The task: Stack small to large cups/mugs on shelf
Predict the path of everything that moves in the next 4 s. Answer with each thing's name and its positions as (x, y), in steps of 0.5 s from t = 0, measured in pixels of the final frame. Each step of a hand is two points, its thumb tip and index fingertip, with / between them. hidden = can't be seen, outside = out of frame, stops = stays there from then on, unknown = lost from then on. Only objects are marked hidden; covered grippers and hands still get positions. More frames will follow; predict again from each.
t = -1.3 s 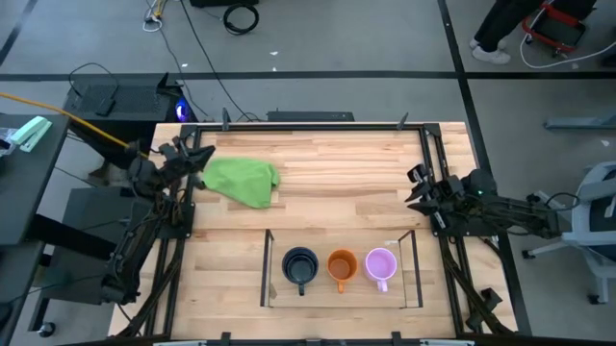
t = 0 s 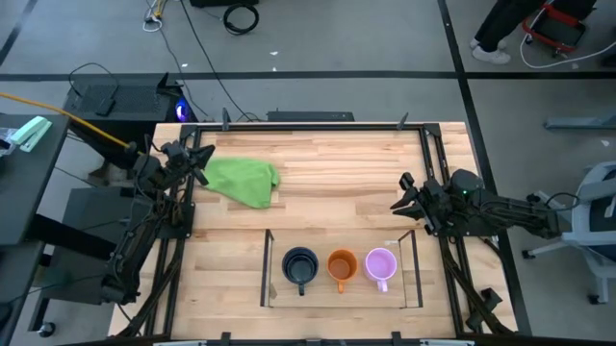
human hand: outside outside outside outside outside outside (456, 41)/(450, 44) (497, 106)/(491, 110) (532, 158)/(526, 161)

